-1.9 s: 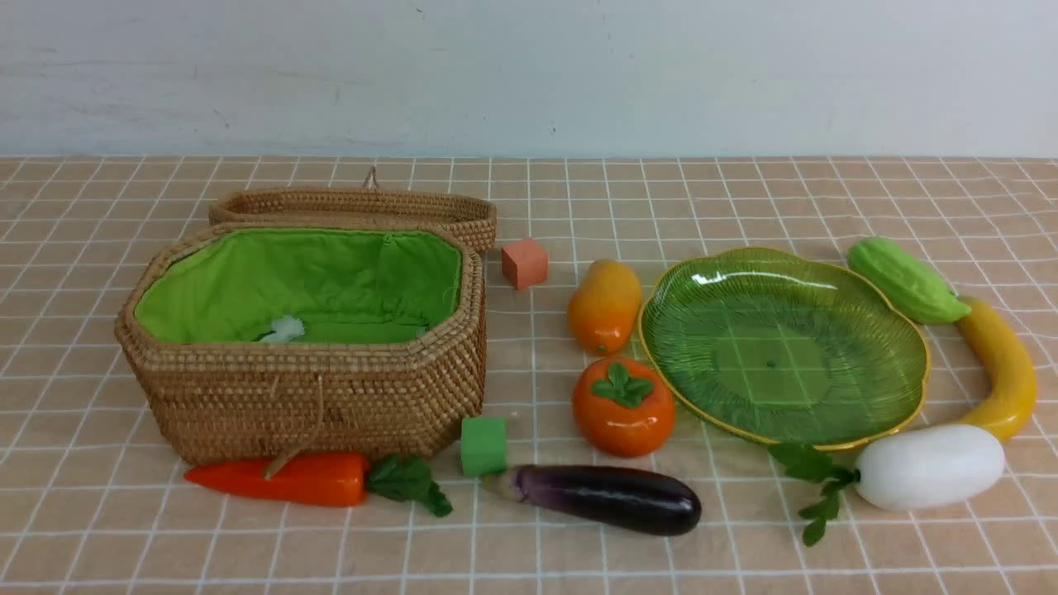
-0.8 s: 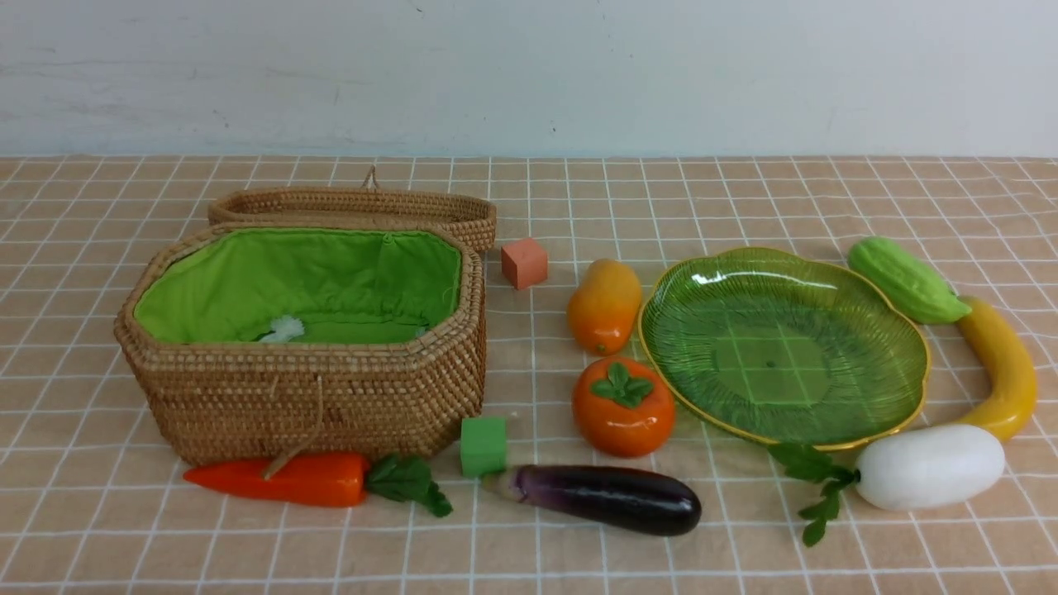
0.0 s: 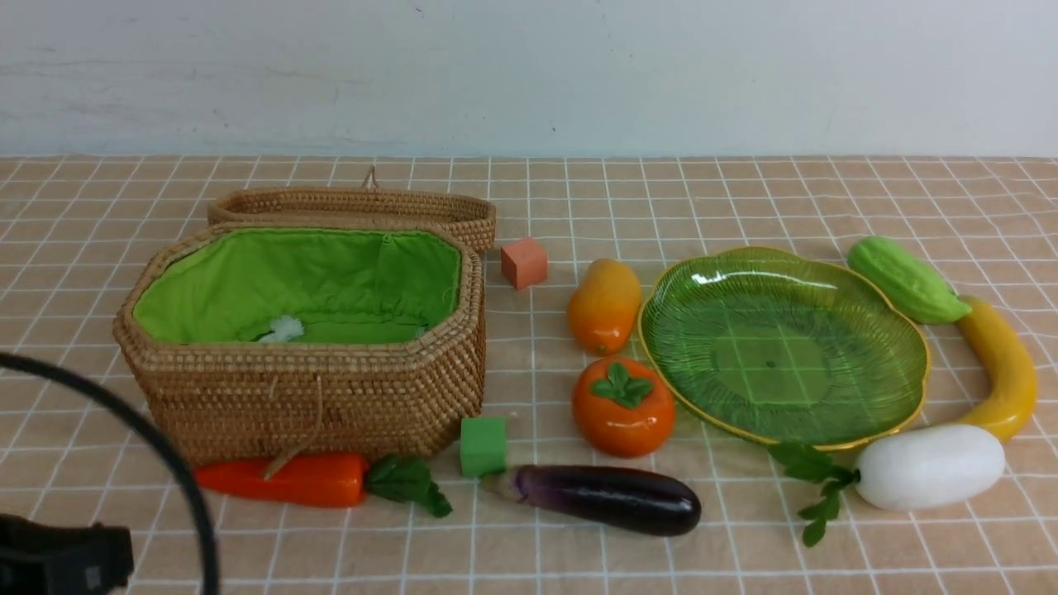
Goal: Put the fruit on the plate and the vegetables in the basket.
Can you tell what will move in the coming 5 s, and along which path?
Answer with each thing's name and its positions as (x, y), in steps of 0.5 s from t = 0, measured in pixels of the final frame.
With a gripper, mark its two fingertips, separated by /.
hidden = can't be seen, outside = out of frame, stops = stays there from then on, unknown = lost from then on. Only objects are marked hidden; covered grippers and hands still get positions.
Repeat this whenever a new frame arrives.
orange carrot with leaves: (321, 481) (321, 481) (321, 481) (321, 481) hidden hidden (306, 559) (299, 564) (290, 577) (341, 341) (329, 255)
robot's left gripper: (114, 546)/(114, 546) outside (346, 522)/(346, 525) (334, 475)/(327, 553) (339, 465)/(333, 538) (347, 469)/(338, 534) (328, 530)/(329, 573) (305, 529)/outside (317, 558)/outside (362, 354)/(372, 425) (327, 204)/(341, 258)

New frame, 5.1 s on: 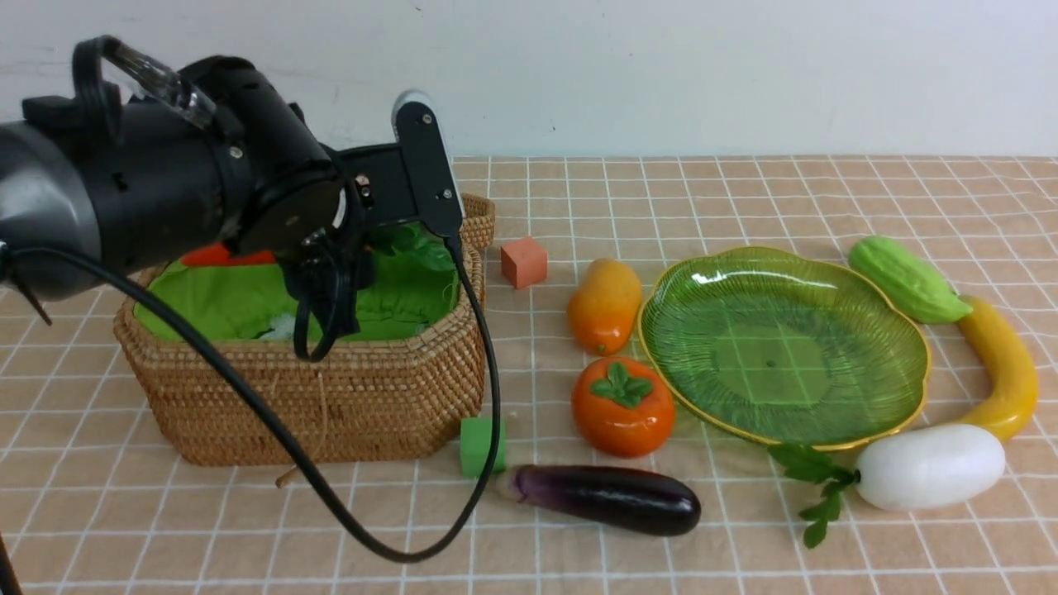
orange carrot with leaves: (322, 248) (325, 296) (327, 344) hidden hidden (327, 344) (327, 344) (327, 344) (327, 344) (327, 344) hidden
purple eggplant: (602, 496) (602, 496) (602, 496) (602, 496) (585, 497) (447, 258) (350, 311) hidden hidden hidden hidden
robot's left gripper: (331, 215)/(345, 268) (323, 226)/(347, 295) (573, 496)/(574, 500) (583, 456)/(595, 528) (563, 480)/(576, 529) (367, 218)/(393, 267) (287, 251)/(337, 318) (567, 361)/(567, 361) (636, 400)/(658, 485) (615, 369)/(631, 427) (592, 344)/(614, 402)

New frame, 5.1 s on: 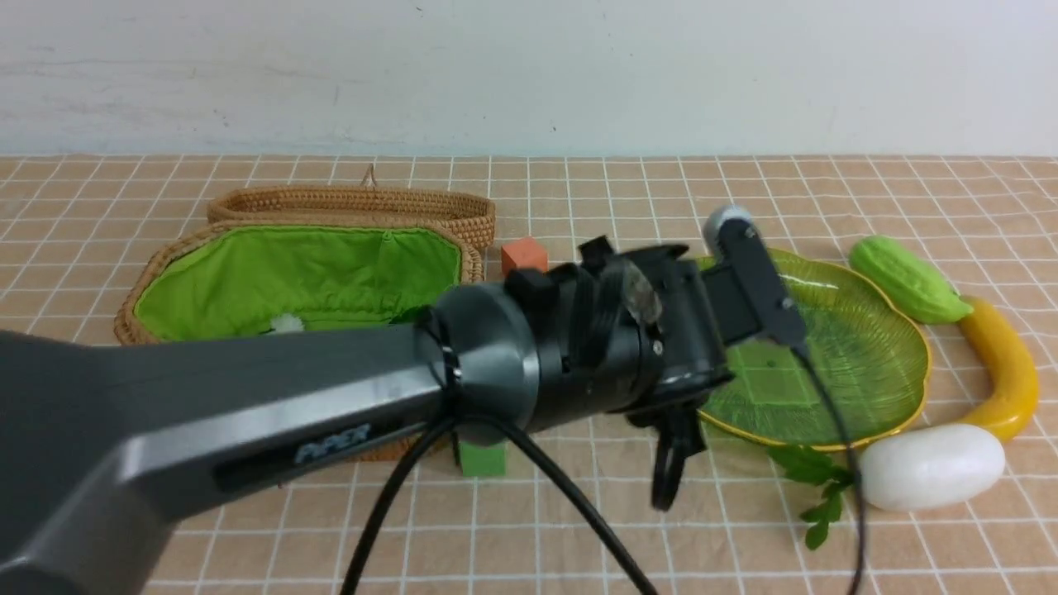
orange persimmon: hidden (803, 344) (831, 397) (817, 383) (812, 387) (813, 387) (815, 387) stops
yellow-orange mango: hidden (602, 301) hidden (607, 304) (605, 306) (605, 306) (605, 302) (616, 293) (627, 283) (633, 278) (633, 278)
robot's left gripper: (630, 318)/(657, 378) (794, 318)/(830, 370) (780, 308)/(837, 375) (643, 266)/(653, 273) (580, 253)/(632, 292) (586, 272)/(625, 308) (586, 290)/(620, 326) (589, 331)/(602, 345) (570, 297)/(570, 297) (502, 96)/(502, 96) (304, 277)/(304, 277)
robot's right gripper: outside outside outside outside outside outside outside outside outside (878, 278)/(905, 274) (732, 201)/(740, 201)

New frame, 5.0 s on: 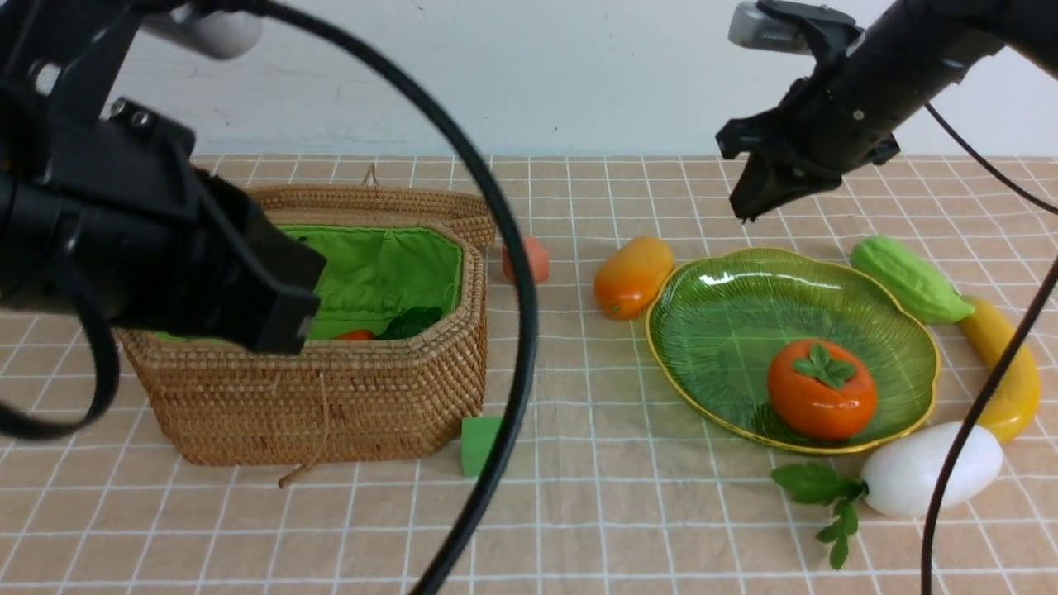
yellow-orange mango: (633, 278) (632, 279) (630, 284) (628, 288) (626, 294) (621, 300) (616, 306) (613, 309) (610, 309) (610, 277) (749, 255)
robot's left gripper: (306, 273)/(306, 273) (250, 395)/(250, 395) (252, 396)/(252, 396) (261, 405)/(261, 405) (262, 405)/(262, 405) (268, 387)/(268, 387) (272, 373)/(272, 373) (273, 369)/(273, 369) (274, 368)/(274, 368) (274, 368)/(274, 368) (266, 358)/(266, 358)
robot's right gripper: (734, 207)/(742, 206) (701, 214)/(712, 214) (645, 217)/(690, 220) (613, 248)/(667, 249) (602, 260)/(656, 259) (573, 275)/(619, 260) (581, 255)/(639, 252) (579, 285)/(635, 283) (569, 300)/(620, 296) (568, 265)/(619, 261) (621, 155)/(680, 150)

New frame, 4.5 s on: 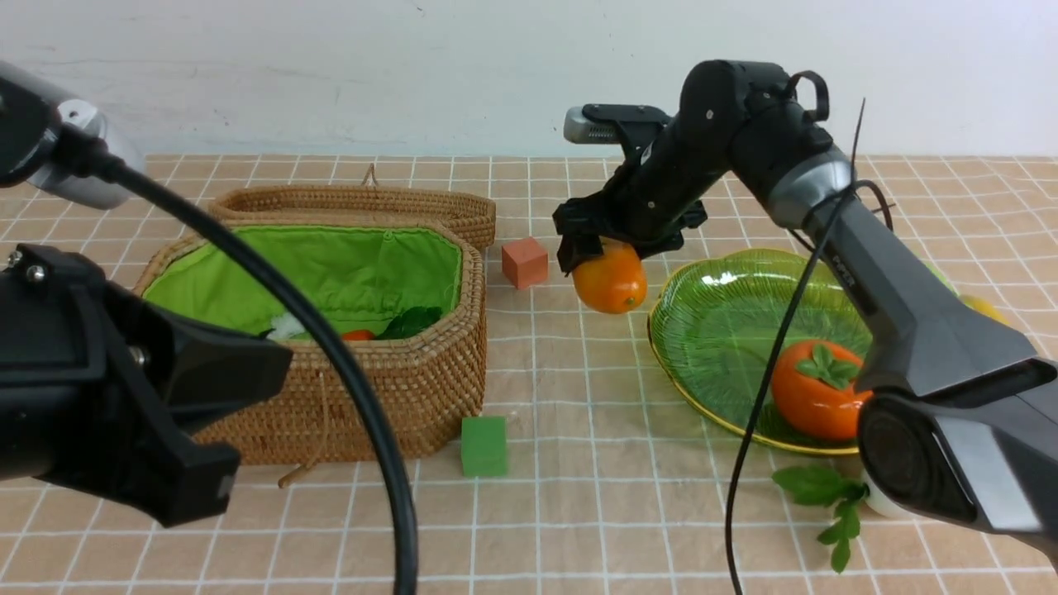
yellow-orange mango: (610, 274) (759, 254) (798, 293) (774, 309) (750, 326) (736, 326) (741, 336) (712, 337) (733, 341) (727, 331) (717, 327)
white radish with leaves: (911, 474) (911, 474) (911, 474) (911, 474) (911, 474) (913, 474) (934, 519) (951, 535) (973, 461) (509, 129) (324, 225)
robot's left gripper: (274, 368)/(274, 368) (266, 355)/(267, 355) (273, 318)/(274, 319) (280, 331)/(282, 333) (279, 345)/(282, 347) (280, 345)/(284, 347) (282, 348)/(287, 351) (282, 353)/(286, 356) (281, 354)/(286, 356) (133, 280)/(138, 282) (36, 364)/(42, 366)
robot's right gripper: (568, 263)/(619, 259) (634, 151)/(693, 146) (742, 273)/(803, 273) (708, 297)/(772, 302) (975, 352)/(1002, 353) (923, 421)/(1004, 468) (928, 441)/(994, 477) (923, 467)/(997, 504) (920, 455)/(991, 481) (394, 49)/(443, 10) (249, 184)/(292, 126)

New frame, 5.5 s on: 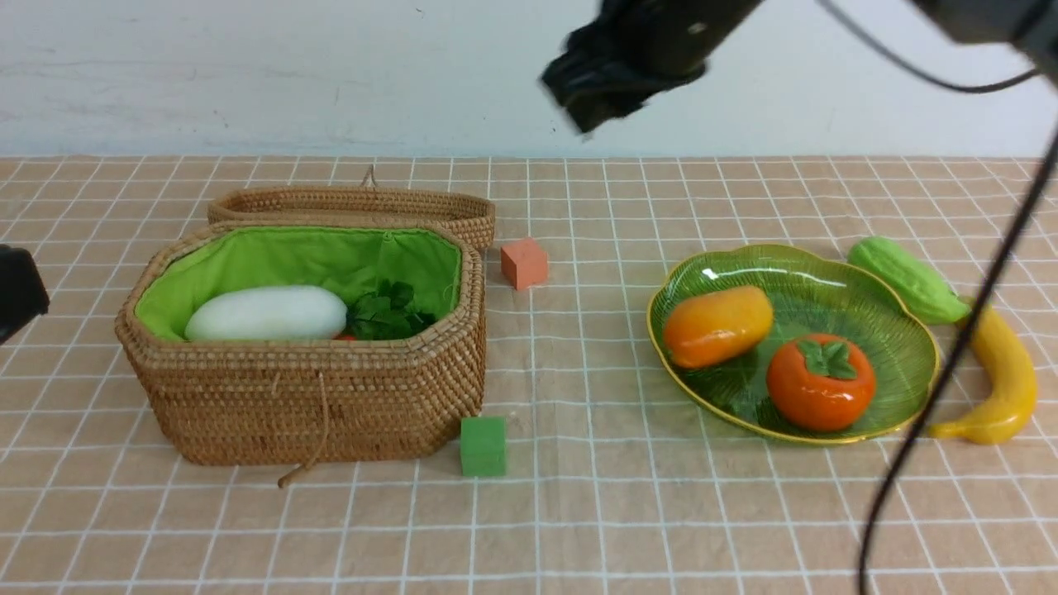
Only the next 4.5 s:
yellow banana: (1002, 374) (1002, 374) (1010, 377) (954, 269) (860, 309) (834, 327) stops
green bitter gourd: (906, 279) (906, 279) (906, 279) (906, 279) (906, 279) (906, 279) (910, 280) (920, 284) (751, 256) (460, 207)
robot's left gripper: (26, 275)/(32, 277) (28, 276)/(34, 278) (39, 286)/(44, 288) (52, 292)/(58, 294) (53, 295)/(58, 297) (55, 283)/(61, 285) (55, 283)/(61, 285) (56, 283)/(62, 286) (113, 345)/(120, 347) (101, 353)/(107, 355)
robot's right gripper: (583, 116)/(619, 99) outside (980, 374)/(1032, 386) (974, 238)/(1014, 232) (850, 296)/(883, 267) (925, 232)/(980, 217) (854, 253)/(904, 249) (875, 267)/(921, 265) (845, 150)/(883, 153) (346, 125)/(381, 96)

